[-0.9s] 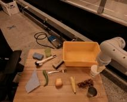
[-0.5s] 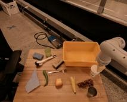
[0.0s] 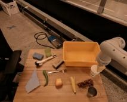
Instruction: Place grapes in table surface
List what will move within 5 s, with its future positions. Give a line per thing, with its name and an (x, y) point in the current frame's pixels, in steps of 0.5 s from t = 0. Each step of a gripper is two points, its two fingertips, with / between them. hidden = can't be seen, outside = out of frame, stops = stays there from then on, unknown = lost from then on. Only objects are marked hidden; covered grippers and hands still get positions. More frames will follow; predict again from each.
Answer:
bunch of dark red grapes: (86, 84) (86, 84) (86, 84) (86, 84) (86, 84) (86, 84) (86, 84) (86, 84) (86, 84) (84, 84) (84, 78)
robot's right gripper: (98, 73)/(95, 61) (98, 73)/(95, 61) (98, 73)/(95, 61) (97, 73)/(94, 61) (90, 78)/(86, 67) (90, 80)/(85, 69) (90, 83)/(86, 72) (89, 86)/(86, 75) (88, 87)/(86, 80) (86, 83)/(86, 82) (83, 75)/(82, 74)

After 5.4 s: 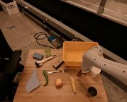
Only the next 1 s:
bunch of dark red grapes: (83, 73) (83, 75) (82, 76)
robot's right gripper: (82, 71)/(82, 70) (83, 76)/(82, 70) (85, 81)/(83, 68)

